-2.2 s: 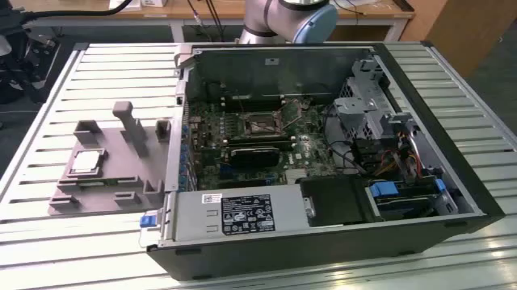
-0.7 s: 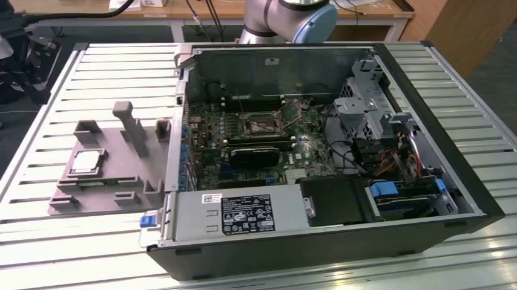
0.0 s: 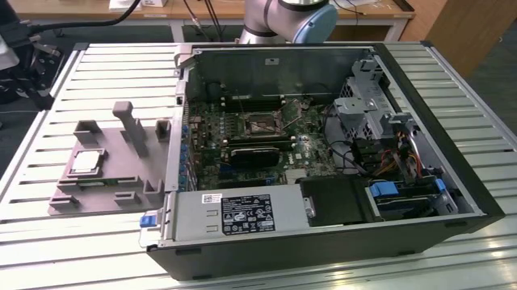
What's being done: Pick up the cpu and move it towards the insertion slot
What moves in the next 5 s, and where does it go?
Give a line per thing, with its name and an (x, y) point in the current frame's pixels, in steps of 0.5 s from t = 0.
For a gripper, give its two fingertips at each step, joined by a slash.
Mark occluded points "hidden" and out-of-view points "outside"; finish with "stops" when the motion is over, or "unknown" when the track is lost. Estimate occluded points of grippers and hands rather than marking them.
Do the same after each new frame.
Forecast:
gripper: (51, 105)/(51, 105) (53, 109)/(53, 109) (54, 113)/(54, 113) (56, 117)/(56, 117) (58, 121)/(58, 121) (60, 125)/(60, 125) (63, 128)/(63, 128) (66, 132)/(66, 132) (68, 135)/(68, 135) (71, 138)/(71, 138) (73, 141)/(73, 141)

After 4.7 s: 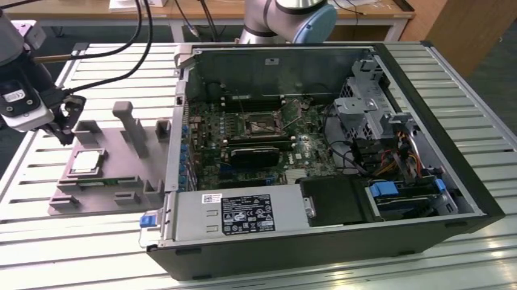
gripper: (72, 140)/(72, 140) (74, 143)/(74, 143) (77, 146)/(77, 146) (79, 149)/(79, 149) (81, 152)/(81, 152) (84, 154)/(83, 154) (86, 157)/(86, 157) stops

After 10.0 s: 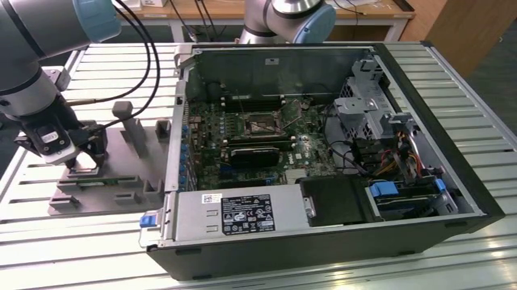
square silver CPU chip: (86, 161) (86, 161) (85, 160) (83, 157) (79, 152) (76, 148) (71, 142) (66, 136) (60, 129) (54, 122) (48, 114)
gripper: (102, 161)/(77, 163) (101, 161)/(78, 163) (100, 161)/(78, 162) (98, 158)/(75, 159) (95, 154)/(71, 155) (92, 149)/(67, 151) (88, 144)/(63, 145) (83, 138)/(57, 139) (78, 130)/(51, 132) (72, 123)/(45, 125) (67, 115)/(38, 117)

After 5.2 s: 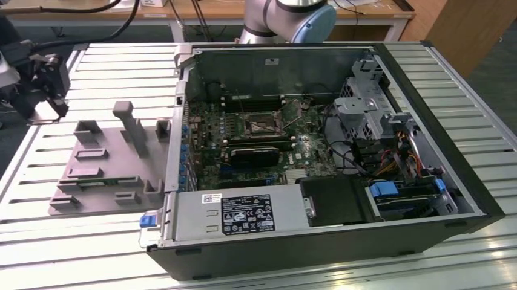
square silver CPU chip: (45, 111) (39, 103) (34, 96) (29, 90) (25, 84) (23, 81) (24, 81) (35, 80) (48, 80) (63, 79) (75, 78)
gripper: (65, 112)/(36, 113) (59, 104)/(29, 105) (53, 95)/(22, 97) (48, 87)/(16, 89) (43, 81)/(11, 83) (43, 81)/(11, 82) (46, 80)/(14, 82) (56, 80)/(24, 82) (69, 80)/(37, 81) (81, 79)/(50, 81) (95, 79)/(63, 81)

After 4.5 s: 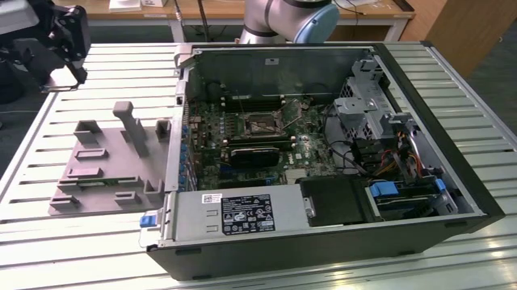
square silver CPU chip: (63, 79) (75, 78) (88, 77) (103, 77) (118, 76) (134, 76) (151, 75) (169, 75) (183, 75) (197, 74) (212, 74)
gripper: (81, 79)/(50, 81) (95, 79)/(63, 81) (109, 79)/(78, 80) (124, 78)/(93, 80) (138, 78)/(108, 79) (154, 77)/(124, 79) (170, 77)/(139, 78) (185, 77)/(155, 78) (200, 76)/(170, 78) (215, 76)/(186, 77) (230, 75)/(201, 77)

